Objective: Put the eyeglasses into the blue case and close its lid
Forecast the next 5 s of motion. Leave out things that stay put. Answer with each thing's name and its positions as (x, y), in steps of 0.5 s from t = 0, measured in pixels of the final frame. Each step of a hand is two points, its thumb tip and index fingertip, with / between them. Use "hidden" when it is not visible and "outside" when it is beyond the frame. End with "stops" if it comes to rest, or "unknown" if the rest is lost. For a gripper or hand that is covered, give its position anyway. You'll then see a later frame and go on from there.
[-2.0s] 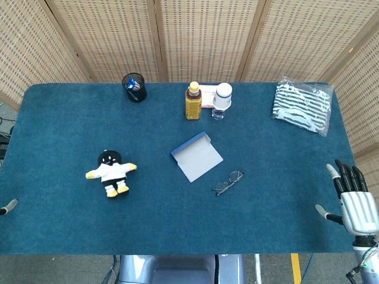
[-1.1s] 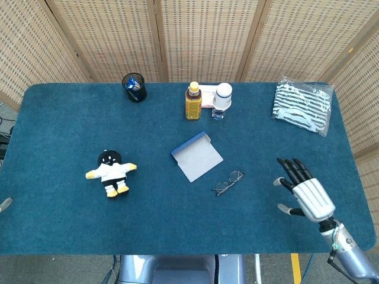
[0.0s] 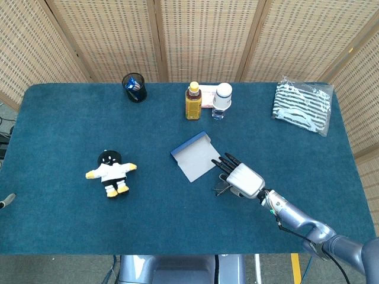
thin-framed eyeglasses: (229, 183) (229, 183) (229, 182) (229, 180) (221, 169) (207, 155) (198, 152) (196, 151) (198, 153) stops
left robot hand: (15, 194)/(0, 155) (15, 194)/(0, 155) (15, 193)/(0, 155) (15, 194)/(0, 155) (14, 193)/(0, 154) (12, 191)/(0, 152) stops
right robot hand: (230, 189)/(221, 179) (228, 189)/(220, 180) (227, 186)/(221, 179) (226, 184)/(222, 179) (219, 173)/(215, 166) (204, 157)/(199, 152) (193, 156)/(188, 151) (188, 158)/(183, 153) (189, 158)/(181, 149) (189, 155)/(178, 140) (188, 155)/(174, 134)

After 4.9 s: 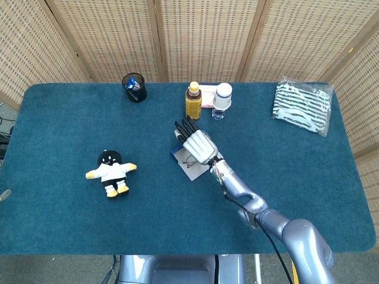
thin-framed eyeglasses: (198, 156) (198, 156) (198, 156) (199, 156) (209, 166) (215, 179) (219, 188) (220, 192) stops
blue glasses case: (197, 155) (197, 155) (197, 155) (197, 156) (208, 166) (215, 180) (219, 189) (220, 192) stops
left robot hand: (11, 190)/(0, 151) (11, 189)/(0, 151) (9, 189)/(0, 150) (11, 188)/(0, 149) (16, 190)/(0, 150) (20, 191)/(0, 150) (21, 192)/(1, 150) (22, 193)/(4, 151) stops
right robot hand: (188, 153)/(176, 131) (185, 162)/(169, 143) (180, 156)/(169, 140) (186, 154)/(179, 144) (207, 155)/(201, 147) (215, 166)/(208, 159) (219, 177)/(210, 167) (224, 187)/(203, 163) (231, 200)/(210, 175) (229, 206)/(210, 184) (225, 202)/(204, 180)

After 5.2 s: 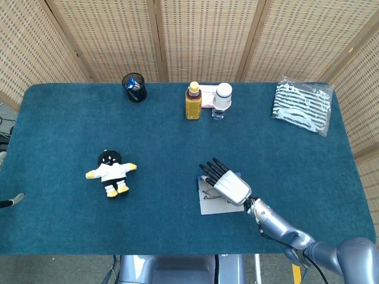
thin-framed eyeglasses: (220, 193) (220, 187) (221, 183) (221, 182) (221, 182) (221, 182) (221, 182) (221, 179) (219, 173) (218, 173) (218, 176)
blue glasses case: (220, 193) (220, 193) (220, 193) (220, 193) (220, 193) (220, 193) (220, 193) (220, 191) (218, 182) stops
right robot hand: (225, 199)/(202, 177) (226, 192)/(205, 166) (225, 189)/(205, 162) (224, 199)/(203, 172) (226, 215)/(207, 193) (225, 215)/(208, 195) (225, 215)/(209, 196) (224, 212)/(214, 196) (224, 201)/(216, 189) (223, 194)/(217, 184) (223, 191)/(218, 183)

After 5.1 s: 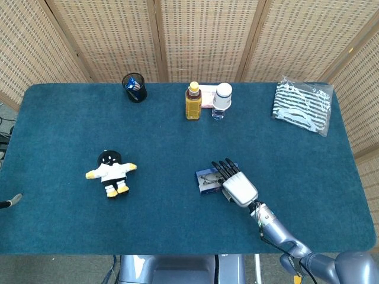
thin-framed eyeglasses: (218, 177) (222, 186) (230, 198) (226, 199) hidden hidden hidden hidden hidden hidden hidden
blue glasses case: (218, 179) (222, 186) (228, 199) (225, 198) (224, 196) (224, 195) (224, 196) (224, 196) (224, 196) (227, 197) (229, 199)
right robot hand: (223, 191)/(219, 182) (230, 196)/(225, 189) (240, 206)/(233, 199) (233, 202)/(226, 195) (231, 199)/(223, 191) (230, 198)/(219, 185) (229, 200)/(211, 178) (233, 207)/(209, 179) (237, 210)/(212, 187) (234, 207)/(216, 190) (235, 208)/(218, 191)

